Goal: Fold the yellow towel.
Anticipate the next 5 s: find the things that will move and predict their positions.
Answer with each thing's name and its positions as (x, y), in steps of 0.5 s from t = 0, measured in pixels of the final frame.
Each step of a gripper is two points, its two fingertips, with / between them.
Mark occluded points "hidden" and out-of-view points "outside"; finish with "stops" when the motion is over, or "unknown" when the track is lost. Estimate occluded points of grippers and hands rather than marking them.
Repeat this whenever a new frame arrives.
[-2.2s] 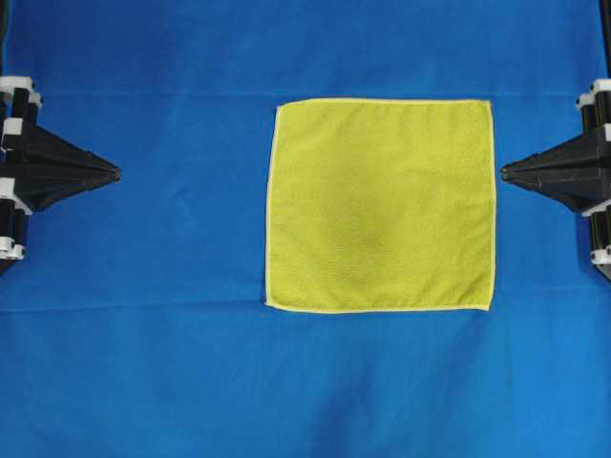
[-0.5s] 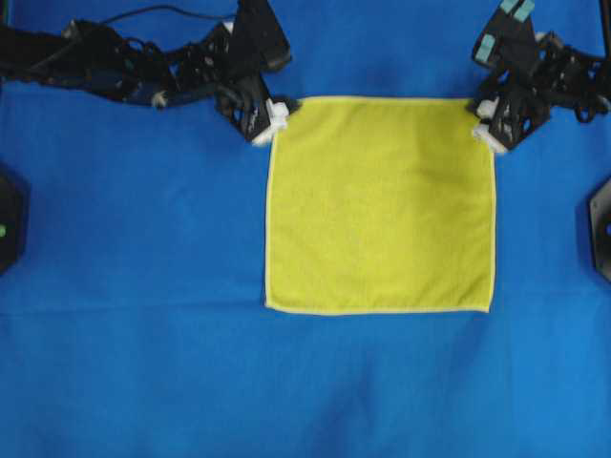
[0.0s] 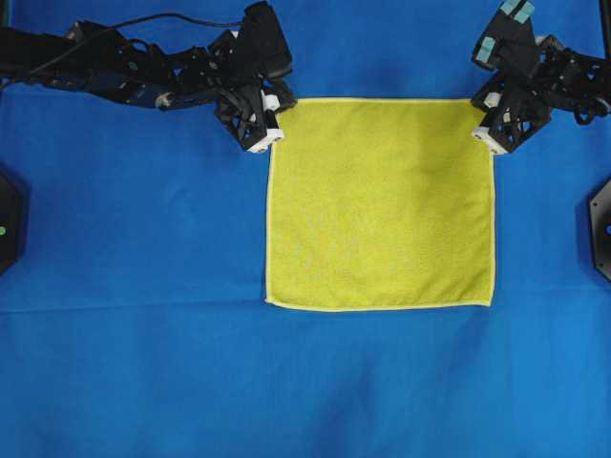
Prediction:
yellow towel: (381, 203) (381, 196) (382, 193) (381, 220) (380, 241) (380, 246) (380, 246) (380, 246) (380, 246) (379, 244) (378, 239)
robot's left gripper: (298, 82)/(302, 92) (303, 78)/(306, 85) (310, 80)/(312, 87) (305, 165)/(306, 173) (296, 250)/(294, 258) (294, 267)/(292, 276) (302, 248)/(292, 294) (311, 190)/(308, 237) (313, 169)/(315, 211) (314, 174)/(315, 208) (309, 191)/(309, 199)
robot's right gripper: (469, 105)/(479, 90) (471, 90)/(481, 75) (478, 87)/(489, 73) (481, 159)/(489, 143) (481, 254)/(484, 236) (474, 271)/(476, 253) (472, 299)/(475, 246) (470, 243)/(479, 194) (467, 226)/(483, 181) (469, 217)/(480, 187) (472, 210)/(478, 195)

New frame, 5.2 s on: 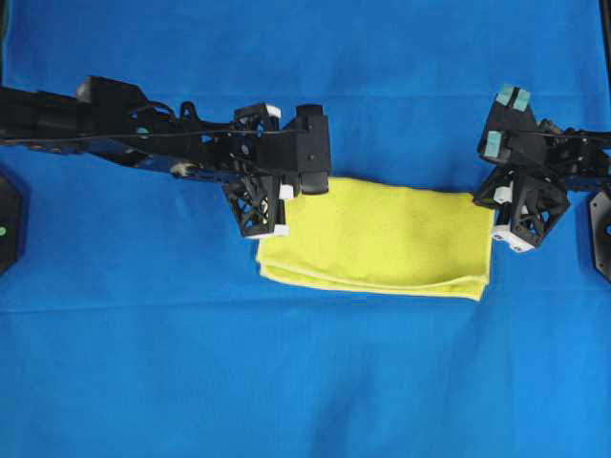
yellow towel: (377, 238) (388, 209) (397, 187) (401, 174) (406, 160) (398, 173) (391, 185) (382, 196) (368, 199) (354, 202) (351, 202)
robot's left gripper: (310, 185)/(310, 193) (314, 171)/(314, 181) (315, 194)/(314, 204) (376, 263)/(375, 274) (422, 270)/(420, 281) (491, 281)/(490, 292) (471, 288)/(470, 298) (366, 299)/(366, 309) (364, 293)/(362, 319) (321, 257)/(318, 311) (259, 182)/(258, 239)
robot's right gripper: (471, 207)/(476, 191) (490, 183)/(494, 165) (489, 149)/(495, 131) (461, 48)/(472, 32) (416, 23)/(427, 7) (470, 34)/(481, 18) (441, 49)/(452, 33) (344, 71)/(351, 55) (341, 74)/(349, 58) (341, 86)/(364, 36) (398, 78)/(424, 24)

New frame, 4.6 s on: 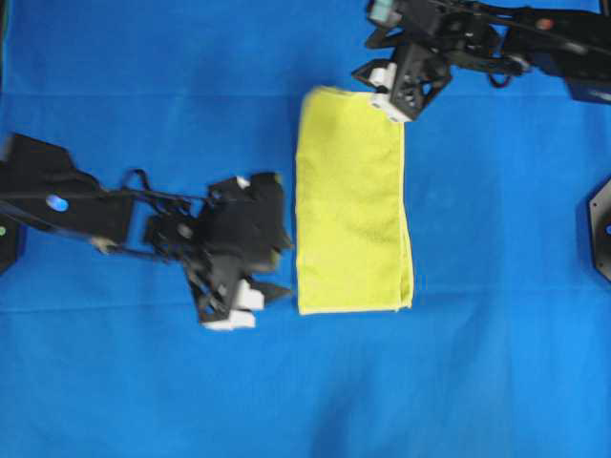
yellow towel: (351, 202) (351, 201) (351, 200) (351, 200) (351, 200) (352, 200) (352, 200) (359, 183) (366, 165) (368, 185) (368, 211)
robot's left gripper: (309, 246)/(305, 301) (249, 164)/(249, 221) (228, 122)/(232, 181) (239, 114)/(245, 172) (297, 66)/(313, 113) (321, 70)/(337, 112) (320, 82)/(328, 105) (325, 91)/(328, 100) (343, 54)/(346, 63) (340, 98)/(342, 108) (326, 219)/(325, 229)
robot's right gripper: (347, 79)/(370, 28) (414, 86)/(440, 32) (458, 116)/(482, 64) (457, 113)/(480, 61) (405, 102)/(429, 56) (381, 109)/(403, 66) (384, 107)/(397, 82) (390, 104)/(398, 88) (414, 66)/(423, 50) (422, 98)/(431, 82) (417, 199)/(423, 181)

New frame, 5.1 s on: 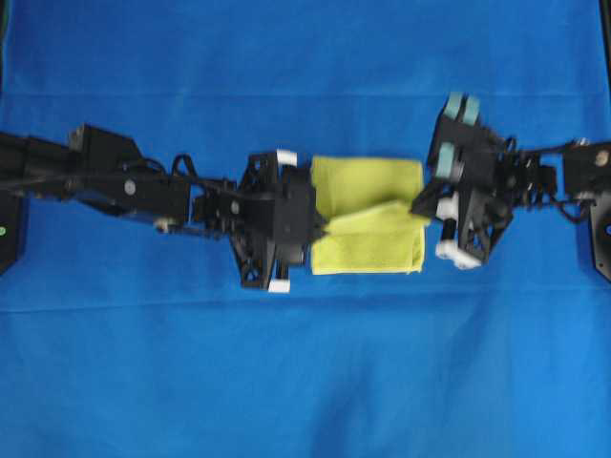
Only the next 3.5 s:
robot's left gripper: (325, 234)/(324, 244) (327, 247)/(326, 257) (329, 240)/(324, 271) (313, 233)/(306, 267) (244, 207)/(237, 246) (128, 181)/(124, 219) (102, 175)/(99, 212) (102, 174)/(99, 211)
robot's right gripper: (415, 215)/(421, 197) (414, 235)/(419, 216) (405, 259)/(415, 209) (400, 263)/(407, 206) (461, 215)/(463, 150) (508, 196)/(516, 139) (505, 198)/(512, 142) (503, 200)/(511, 144)

